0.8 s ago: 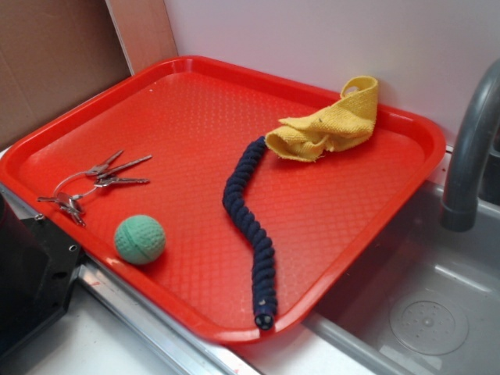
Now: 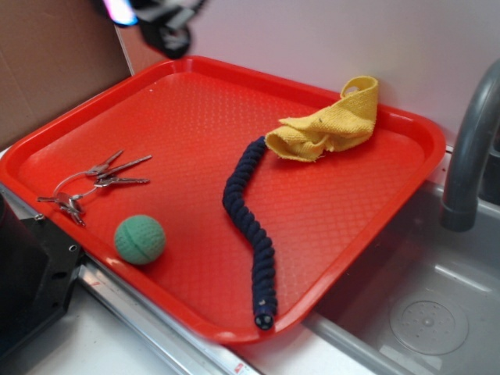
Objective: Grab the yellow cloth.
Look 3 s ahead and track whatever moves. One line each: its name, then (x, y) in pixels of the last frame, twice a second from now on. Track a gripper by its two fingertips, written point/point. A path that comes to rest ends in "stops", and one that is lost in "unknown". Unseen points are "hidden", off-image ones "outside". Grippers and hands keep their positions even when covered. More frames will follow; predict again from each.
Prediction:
yellow cloth: (330, 127) (321, 125) (313, 122) (293, 107) (252, 68) hidden hidden
robot's right gripper: (128, 38)/(168, 59) (287, 106)/(323, 135) (298, 129)/(330, 151) (272, 135)/(289, 145) (193, 48)/(204, 51) outside outside

